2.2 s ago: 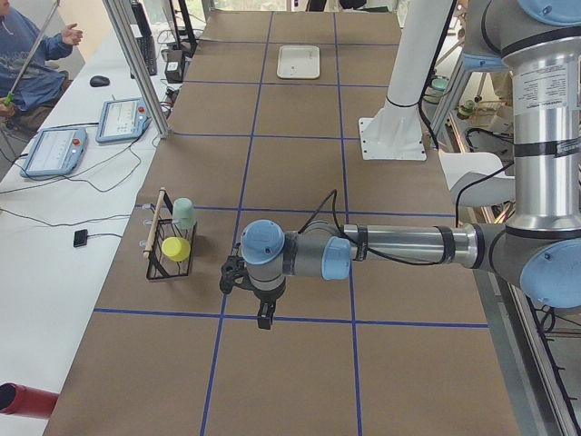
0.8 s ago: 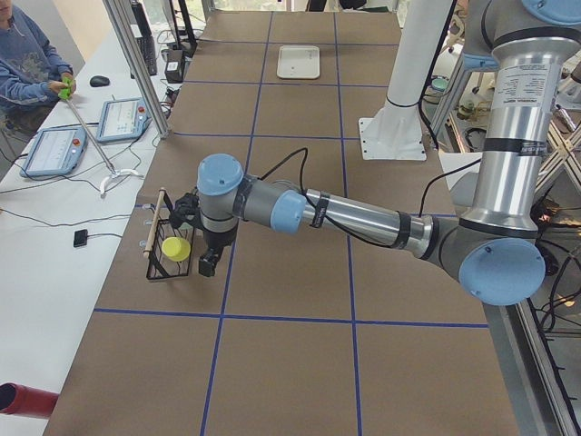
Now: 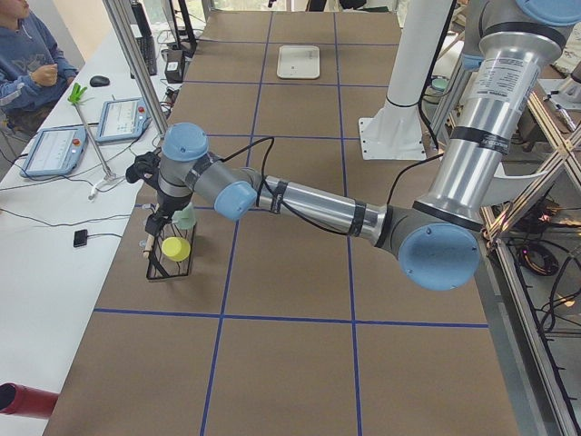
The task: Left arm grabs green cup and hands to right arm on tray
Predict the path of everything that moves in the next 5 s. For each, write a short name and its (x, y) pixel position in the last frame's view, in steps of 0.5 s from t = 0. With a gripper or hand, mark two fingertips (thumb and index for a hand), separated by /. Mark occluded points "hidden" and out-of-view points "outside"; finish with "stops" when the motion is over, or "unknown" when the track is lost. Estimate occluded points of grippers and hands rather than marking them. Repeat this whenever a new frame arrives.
pale green cup: (183, 213) (183, 213) (183, 213) (183, 213) (183, 213) (183, 213) (183, 213) (183, 213) (182, 210) (180, 202) (178, 194)
hand on the left: (54, 66)/(57, 72) (61, 71)/(65, 76) (68, 76)/(72, 80) (63, 85)/(67, 89) (45, 99)/(47, 104) (26, 113)/(27, 120) outside outside outside outside (44, 76)/(49, 82)
hand on the right: (70, 79)/(68, 84) (53, 54)/(51, 54) (37, 29)/(33, 24) (33, 28)/(30, 24) (44, 55)/(44, 57) (55, 81)/(57, 90) (53, 83)/(53, 91) (50, 83)/(48, 91) (49, 80)/(46, 88) (50, 75)/(48, 82) (51, 69)/(50, 75)
robot's left gripper: (158, 231)/(179, 208) (172, 196)/(188, 175) (175, 199)/(189, 181) (174, 209)/(187, 193) (173, 213)/(187, 197) (174, 212)/(187, 196) (177, 214)/(190, 198) (178, 216)/(191, 200) (180, 215)/(189, 204) (179, 205)/(189, 194) (174, 195)/(185, 183)
robot's right gripper: (270, 10)/(265, 0) (262, 25)/(256, 16) stops

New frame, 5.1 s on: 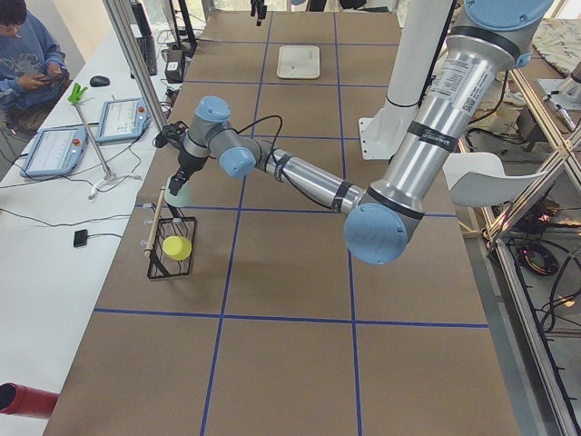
pale green cup: (178, 193) (193, 159) (208, 126) (227, 94) (250, 63) (274, 35) hidden hidden hidden hidden hidden
robot's left gripper: (174, 193)/(184, 182) (176, 173)/(183, 160) (201, 138)/(205, 123) (234, 98)/(236, 81) (260, 64)/(261, 45) (275, 44)/(276, 24) (287, 29)/(288, 7) (297, 24)/(297, 2) (303, 26)/(303, 4) stops
robot's right gripper: (259, 28)/(254, 19) (255, 33)/(251, 25) (251, 38)/(248, 33) (254, 37)/(251, 40) (264, 27)/(259, 37) (276, 9)/(269, 28) outside/(284, 20) outside/(296, 15) outside/(300, 16) outside/(299, 16) outside/(298, 13)

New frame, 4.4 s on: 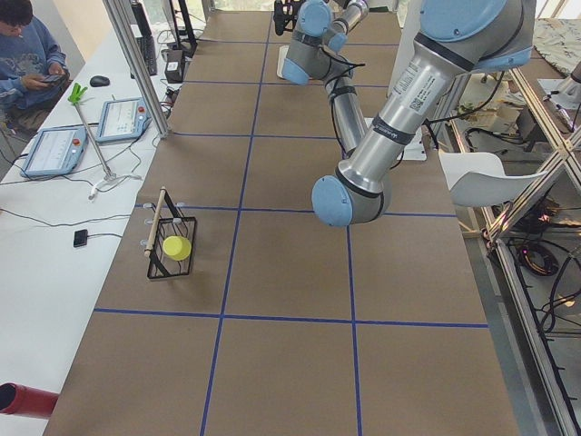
robot's left gripper: (304, 27)/(304, 5) (304, 28)/(304, 6) (304, 28)/(304, 7) (303, 29)/(303, 8) (302, 30)/(302, 9) (302, 31)/(302, 9) (302, 31)/(301, 10) (300, 35)/(300, 7) (296, 37)/(297, 7) (293, 40)/(294, 10) (282, 64)/(283, 37)
robot's right gripper: outside/(299, 16) outside/(298, 14) outside/(298, 14) outside/(297, 16) (299, 1)/(297, 15) (299, 1)/(298, 14) (299, 5)/(298, 15) (300, 7)/(300, 8) (299, 8)/(299, 9) (281, 19)/(281, 20) (266, 39)/(266, 39)

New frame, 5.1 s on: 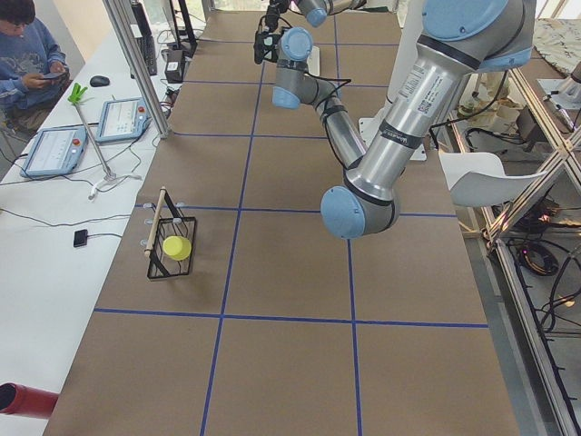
pale green cup: (268, 44) (261, 44) (266, 40) (274, 37) (281, 35) (287, 37) (293, 39) (294, 50) (295, 56) stops
hand on the left: (44, 76)/(51, 83) (45, 76)/(51, 83) (45, 76)/(51, 82) (44, 75)/(51, 82) (43, 75)/(50, 82) (43, 78)/(49, 84) (42, 80)/(48, 86) (39, 80)/(45, 86) outside outside (32, 70)/(41, 79)
hand on the right: (53, 67)/(54, 75) (56, 68)/(58, 78) (57, 67)/(59, 77) (58, 67)/(60, 75) (58, 67)/(59, 75) (57, 68)/(57, 76) (56, 69)/(56, 78) (55, 69)/(54, 78) (53, 75)/(51, 84) (50, 78)/(49, 87) (49, 69)/(47, 77)
robot's left gripper: (279, 69)/(281, 42) (261, 107)/(265, 83) (245, 162)/(255, 142) (237, 213)/(251, 192) (241, 267)/(252, 240) (248, 329)/(258, 297) (255, 339)/(264, 306) stops
robot's right gripper: (264, 40)/(265, 40) (259, 43)/(259, 43) (265, 42)/(265, 42) (275, 39)/(275, 38) (285, 37)/(285, 37) (294, 38)/(294, 37) (297, 40)/(297, 40) (295, 53)/(295, 53) (297, 59)/(296, 58) (297, 62)/(295, 54) (296, 56)/(294, 47)

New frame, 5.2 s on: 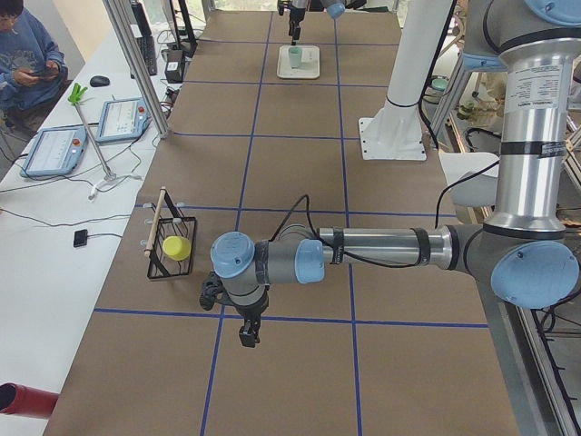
hand on the left: (32, 70)/(41, 79) (21, 69)/(30, 77) (10, 68)/(20, 76) outside outside outside outside outside (38, 104)/(35, 112) (49, 97)/(49, 106) (61, 90)/(63, 100)
hand on the right: (48, 65)/(46, 73) (35, 81)/(33, 88) (22, 96)/(20, 103) (17, 100)/(15, 106) (15, 99)/(12, 105) (16, 99)/(12, 104) (29, 97)/(26, 103) (42, 95)/(40, 102) (53, 90)/(52, 98) (49, 61)/(45, 66) (44, 32)/(39, 34)
robot's left gripper: (256, 340)/(265, 307) (255, 335)/(264, 302) (251, 317)/(260, 285) (253, 315)/(261, 283) (251, 313)/(260, 281) (253, 317)/(261, 285) stops
robot's right gripper: (294, 47)/(291, 38) (295, 23)/(290, 14) (301, 12)/(298, 4) (307, 15)/(304, 6) stops

